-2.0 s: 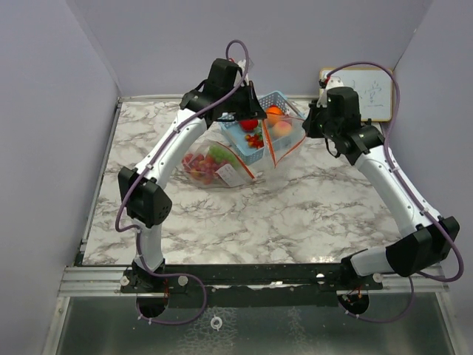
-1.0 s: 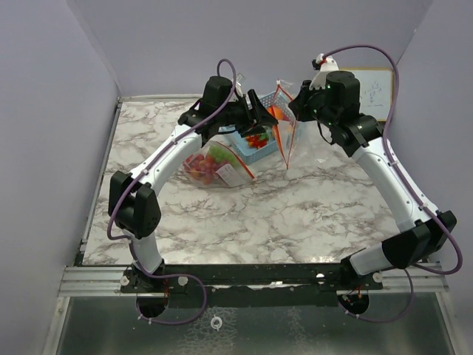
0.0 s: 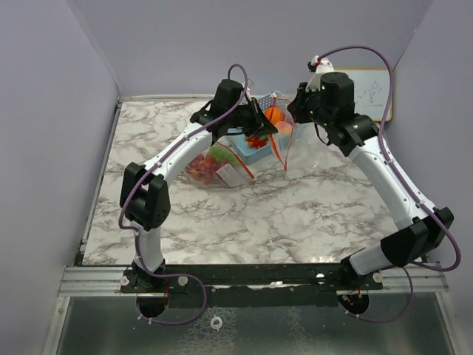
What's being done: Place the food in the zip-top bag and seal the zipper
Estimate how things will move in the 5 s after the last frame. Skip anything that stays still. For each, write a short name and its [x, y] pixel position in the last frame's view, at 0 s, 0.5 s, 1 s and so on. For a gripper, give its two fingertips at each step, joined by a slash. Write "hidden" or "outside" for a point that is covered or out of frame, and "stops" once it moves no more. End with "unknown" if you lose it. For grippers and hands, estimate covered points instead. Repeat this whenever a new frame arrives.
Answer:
clear zip-top bag with orange zipper: [295, 139] [245, 130] [206, 126] [207, 125] [208, 124] [210, 124] [211, 125] stops
red apple: hidden hidden [248, 121] [248, 121] [248, 121] [249, 122] [251, 121] [240, 105] [224, 105] [218, 116] [216, 126]
robot's left gripper: [275, 129]/[275, 129] [207, 86]/[207, 86] [177, 110]/[177, 110] [187, 111]/[187, 111] [191, 105]/[192, 105] [196, 108]/[196, 108] [199, 110]/[199, 110] [200, 112]/[200, 112] [202, 115]/[202, 115] [207, 115]/[207, 115] [204, 113]/[204, 113]
robot's right gripper: [289, 106]/[290, 106] [272, 92]/[274, 92] [236, 107]/[238, 106] [238, 101]/[258, 96] [244, 120]/[265, 115] [240, 124]/[260, 118] [243, 133]/[256, 128] [240, 113]/[252, 105] [212, 120]/[221, 112] [214, 121]/[231, 112] [245, 110]/[267, 105]

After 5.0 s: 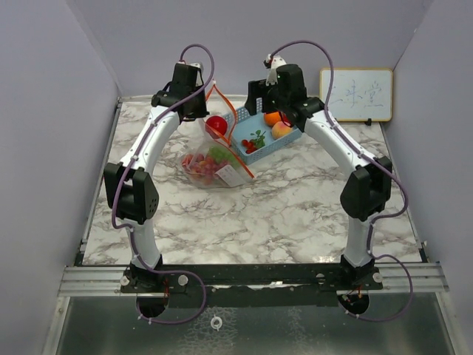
red apple: [216, 126] [212, 125] [208, 123] [206, 123] [206, 126] [206, 128] [208, 128] stops
cherry tomato sprig: [253, 142] [253, 144] [252, 146] [245, 106] [228, 115] [215, 124] [214, 124] [214, 124] [214, 125] [216, 126] [218, 129]
orange: [273, 117] hidden hidden [274, 118] hidden hidden [274, 119] [274, 119] [271, 117] [249, 106] [222, 119]
robot's left gripper: [204, 113]/[204, 113] [203, 113]/[203, 113] [202, 117]/[202, 117] [203, 120]/[203, 120] [207, 120]/[207, 120] [206, 119]/[206, 119] [206, 119]/[206, 119] [206, 119]/[206, 119] [205, 120]/[205, 120] [207, 121]/[208, 121] [212, 123]/[212, 123]
robot's right gripper: [244, 106]/[266, 101] [249, 145]/[266, 140] [257, 147]/[258, 147] [250, 102]/[251, 102] [220, 112]/[222, 112] [223, 111]/[243, 106] [264, 111]/[286, 108] [264, 119]/[285, 115] [264, 120]/[282, 116] [237, 102]/[252, 95] [218, 122]/[234, 117]

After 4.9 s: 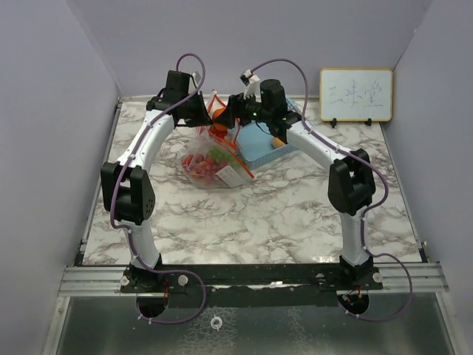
clear zip-top bag with orange zipper: [217, 129] [219, 125] [221, 121] [222, 121] [222, 121] [222, 122] [217, 125] [217, 129] [219, 134] stops
red apple: [211, 130] [211, 129] [211, 129] [211, 129] [211, 129] [211, 129] [200, 130] [202, 132] [211, 134] stops
orange: [222, 118] [224, 124] [227, 131] [228, 132] [228, 133] [228, 133] [225, 135] [223, 138] [222, 142] [226, 143] [226, 143]
peach: [282, 139] [282, 139] [282, 139] [281, 138] [280, 137] [248, 107] [228, 110] [222, 124] [217, 136] stops
robot's left gripper: [212, 122]/[212, 122] [214, 119]/[214, 119] [214, 110]/[214, 110] [216, 111]/[217, 111] [216, 112]/[216, 112] [216, 113]/[216, 113] [215, 112]/[215, 112] [217, 108]/[217, 108] [219, 113]/[219, 112] [218, 118]/[218, 118] [218, 117]/[218, 117]
robot's right gripper: [216, 120]/[229, 115] [226, 117]/[246, 112] [267, 122]/[292, 118] [272, 142]/[295, 136] [276, 145]/[293, 139] [239, 103]/[252, 96] [218, 128]/[227, 125] [209, 130]/[225, 122] [205, 133]/[225, 121] [230, 122]/[249, 116] [233, 140]/[244, 138]

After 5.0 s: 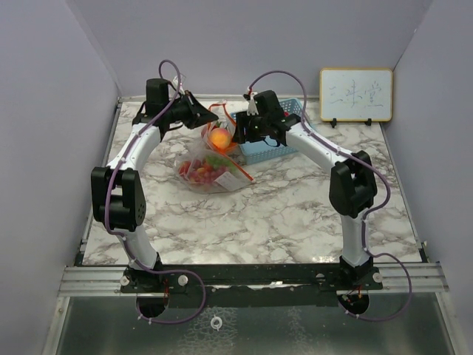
clear zip-top bag with orange zipper: [220, 132] [216, 124] [211, 114] [213, 117] [215, 120] [216, 120] stops
red apple: [211, 135] [210, 128] [209, 120] [205, 127] [207, 127] [208, 128] [208, 128] [210, 128] [208, 130] stops
orange: [226, 143] [222, 142] [217, 141] [218, 142] [221, 143] [222, 143] stops
peach: [220, 138] [216, 132] [211, 125] [212, 126] [213, 126] [214, 126] [214, 126] [214, 128] stops
red chili pepper: [293, 123] hidden hidden [293, 123] [293, 123] [293, 123] [293, 125] [286, 124] [250, 119] [216, 114] [221, 115]
robot's left gripper: [218, 117]/[218, 117] [197, 108]/[197, 108] [191, 108]/[191, 108] [201, 113]/[201, 113] [203, 116]/[203, 116] [204, 118]/[204, 118] [204, 119]/[204, 119] [205, 122]/[205, 122] [210, 121]/[210, 121] [210, 118]/[210, 118] [209, 113]/[210, 113]
robot's right gripper: [233, 141]/[244, 139] [230, 104]/[231, 104] [225, 110]/[226, 110] [239, 103]/[259, 99] [271, 117]/[288, 112] [283, 119]/[299, 114] [284, 125]/[293, 122] [282, 128]/[285, 128] [227, 87]/[229, 86] [205, 110]/[209, 109] [209, 92]/[228, 85]

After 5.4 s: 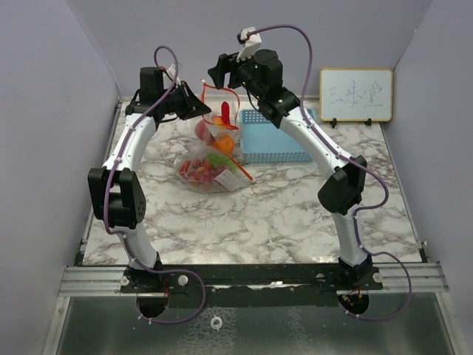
clear zip-top bag with orange zipper: [219, 121] [222, 124] [225, 128] [224, 128] [223, 127] [227, 127] [241, 129] [248, 131] [245, 133] stops
red apple: [205, 130] [210, 132] [215, 132] [219, 129] [223, 125] [225, 124] [224, 132] [222, 140] [222, 150] stops
orange: [225, 144] [227, 147] [229, 148] [229, 147] [229, 145] [232, 145] [244, 149] [250, 151] stops
peach: [218, 125] [221, 127] [224, 128] [225, 129] [225, 129] [230, 130] [244, 133] [252, 135] stops
red chili pepper: [225, 115] [230, 120] [235, 124] [234, 123] [232, 120] [236, 119] [256, 123] [266, 123] [264, 118] stops
robot's left gripper: [211, 110]/[211, 110] [220, 118]/[220, 118] [217, 116]/[218, 116] [184, 106]/[200, 99] [194, 81]/[199, 88] [202, 73]/[208, 85] [191, 73]/[206, 90] [231, 91]/[240, 115] [232, 82]/[241, 109] [243, 95]/[244, 98] [242, 92]/[242, 92]
robot's right gripper: [208, 72]/[228, 65] [205, 97]/[218, 94] [215, 97]/[217, 97] [230, 73]/[231, 73] [228, 85]/[228, 85] [227, 77]/[228, 76] [235, 75]/[236, 74] [241, 82]/[241, 81] [242, 88]/[242, 87] [241, 90]/[242, 89] [243, 92]/[245, 85]

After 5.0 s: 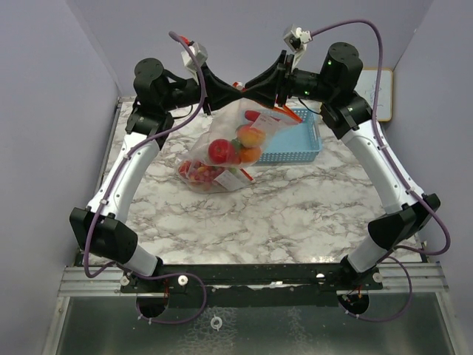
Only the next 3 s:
clear zip-top bag with orange zipper: [243, 132] [243, 133] [243, 133] [240, 131] [234, 127] [229, 123] [239, 162]
red apple: [221, 151] [221, 152] [221, 152] [219, 152] [214, 150] [209, 148] [235, 188]
cherry tomato sprig: [236, 152] [235, 153] [236, 153] [234, 152] [229, 151] [224, 149] [247, 186]
orange: [250, 152] [250, 155] [250, 154] [248, 154] [243, 152] [238, 151] [257, 179]
peach: [251, 135] [251, 137] [251, 137] [249, 136] [244, 133] [238, 130] [246, 162]
red chili pepper: [261, 118] [261, 120] [261, 119] [259, 118] [254, 116] [250, 114] [244, 148]
robot's left gripper: [243, 92]/[243, 92] [243, 92]/[243, 92] [243, 93]/[243, 93] [242, 93]/[242, 93] [229, 83]/[229, 83] [218, 78]/[218, 78] [195, 80]/[217, 88]
robot's right gripper: [243, 92]/[245, 85] [241, 88]/[244, 79] [238, 87]/[239, 85] [243, 90]/[243, 89] [266, 101]/[267, 100] [287, 114]/[288, 114] [284, 109]/[303, 103]

